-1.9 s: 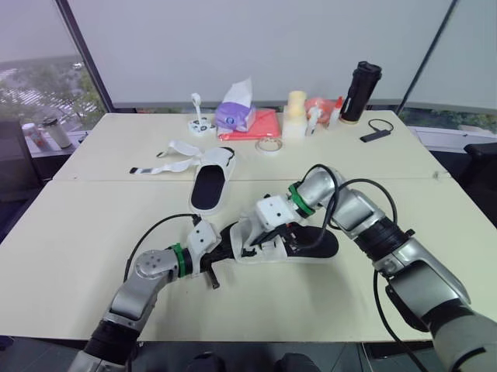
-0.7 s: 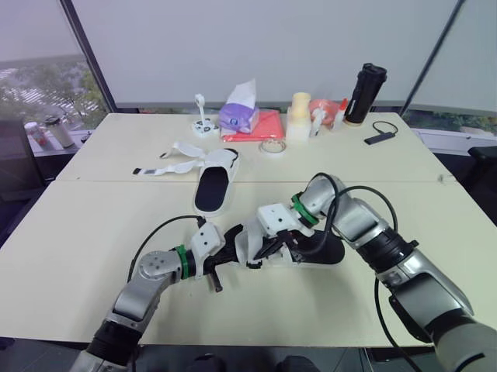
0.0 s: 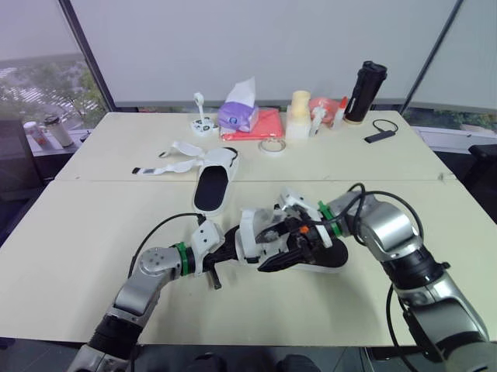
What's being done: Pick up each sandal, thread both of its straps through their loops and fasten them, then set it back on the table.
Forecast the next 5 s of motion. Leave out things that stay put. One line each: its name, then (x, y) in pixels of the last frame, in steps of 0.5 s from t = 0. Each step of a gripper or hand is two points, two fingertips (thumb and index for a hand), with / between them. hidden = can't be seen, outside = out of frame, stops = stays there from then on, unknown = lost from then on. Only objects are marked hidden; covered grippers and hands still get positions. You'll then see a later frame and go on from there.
left gripper: (246, 245)/(246, 250) (247, 244)/(247, 250) (247, 244)/(247, 250) (248, 244)/(248, 249) (248, 243)/(248, 249) (248, 243)/(248, 249) (248, 243)/(248, 249) (248, 243)/(248, 249) (252, 243)/(252, 249) (253, 241)/(253, 246) (254, 239)/(254, 244)
right gripper: (255, 239)/(257, 270) (244, 240)/(241, 243) (248, 247)/(245, 250) (257, 255)/(250, 267) (267, 263)/(256, 284) (264, 263)/(251, 286) (254, 262)/(248, 272) (252, 262)/(250, 264) (266, 311)/(263, 314) (259, 271)/(256, 274) (259, 230)/(253, 236)

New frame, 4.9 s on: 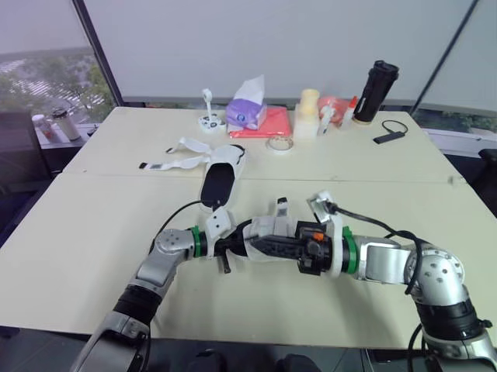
right gripper: (253, 239)/(249, 243) (284, 195)/(267, 209) (291, 261)/(284, 239) (276, 294)/(269, 267) (269, 284)/(263, 265) (264, 266)/(261, 256) (259, 248)/(257, 245) (252, 225)/(250, 222) (257, 198)/(252, 204) (258, 193)/(252, 202) (250, 204)/(246, 206)

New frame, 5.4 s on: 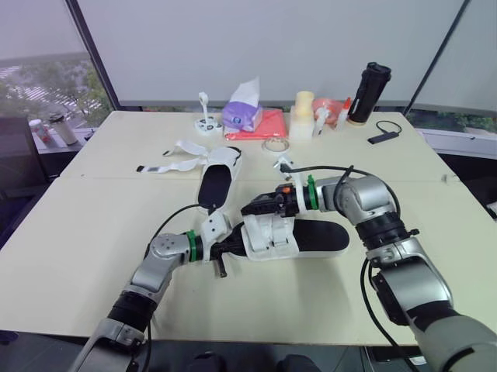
white sandal with black insole: (286, 237) (285, 235) (284, 232) (284, 231) (282, 231) (284, 231) (285, 232) (285, 231) (288, 220) (296, 201) (351, 174)
left gripper: (251, 239)/(251, 245) (251, 239)/(251, 244) (251, 238)/(251, 243) (251, 237)/(251, 243) (250, 237)/(250, 243) (251, 238)/(251, 243) (237, 244)/(237, 248) (217, 252)/(217, 255) (218, 254)/(218, 257) (216, 256)/(216, 258) (226, 251)/(226, 253)
right gripper: (243, 212)/(241, 210) (246, 207)/(243, 204) (248, 201)/(246, 198) (251, 203)/(249, 200) (255, 200)/(249, 200) (280, 179)/(266, 185) (289, 193)/(286, 188) (293, 224)/(289, 216) (283, 211)/(280, 206) (284, 191)/(282, 187) (345, 154)/(344, 150)

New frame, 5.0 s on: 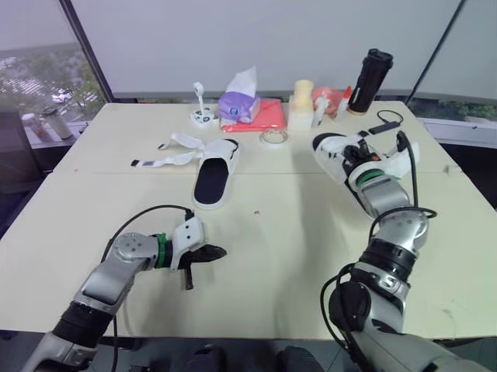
white sandal with black insole: (351, 174) (357, 191) (359, 195) (355, 196) (360, 196) (361, 195) (361, 195) (362, 196) (365, 197) stops
white sandal with black insole: (214, 170) (211, 170) (210, 170) (208, 172) (210, 170) (211, 168) (211, 168) (206, 172) (218, 192) (245, 222) (252, 234)
left gripper: (226, 251)/(226, 253) (231, 250)/(231, 253) (232, 250)/(232, 253) (217, 210)/(225, 225) (200, 144)/(204, 160) (214, 149)/(213, 162) (218, 152)/(217, 159) (213, 158)/(212, 162) (224, 180)/(223, 183) (248, 210)/(246, 213) (252, 222)/(249, 224)
right gripper: (345, 154)/(344, 150) (354, 170)/(354, 166) (353, 174)/(360, 160) (295, 208)/(292, 202) (282, 191)/(257, 210) (286, 182)/(260, 202) (288, 177)/(260, 197) (290, 179)/(262, 197) (302, 191)/(277, 211) (319, 206)/(299, 232) (319, 207)/(300, 232)

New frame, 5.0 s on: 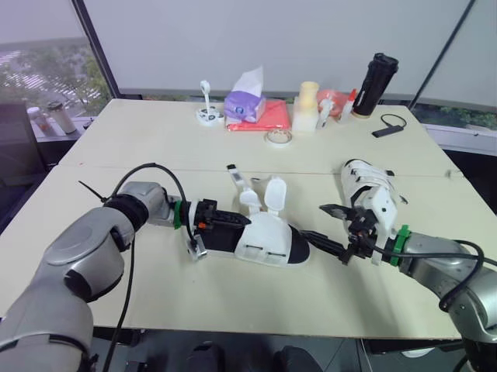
white sandal with black insole: (368, 199) (367, 199) (363, 199) (361, 199) (359, 199) (354, 198) stops
left gripper: (252, 222)/(249, 224) (251, 205)/(244, 223) (213, 176)/(226, 203) (211, 179)/(221, 198) (217, 191)/(218, 198) (232, 184)/(219, 197) (242, 182)/(235, 191) (248, 190)/(245, 194) (255, 209)/(254, 212) (247, 196)/(247, 199) (233, 178)/(235, 189)
right gripper: (319, 207)/(300, 232) (325, 209)/(306, 233) (314, 224)/(306, 238) (299, 233)/(295, 242) (283, 240)/(282, 247) (273, 244)/(273, 249) stops
human hand: outside outside outside outside outside outside outside outside (495, 193)/(493, 196) (495, 198)/(493, 202) (495, 203)/(491, 205)

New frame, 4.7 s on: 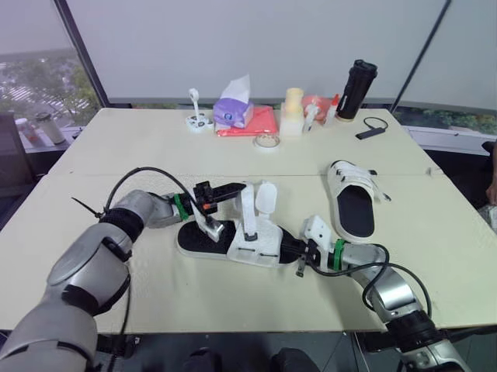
left gripper: (246, 185)/(245, 188) (224, 173)/(228, 190) (219, 178)/(221, 196) (239, 203)/(233, 208) (254, 212)/(249, 216) (258, 211)/(254, 214) (256, 212)/(254, 214) (254, 218)/(252, 220) (252, 232)/(250, 233) (251, 240)/(248, 242) (237, 267)/(232, 257)

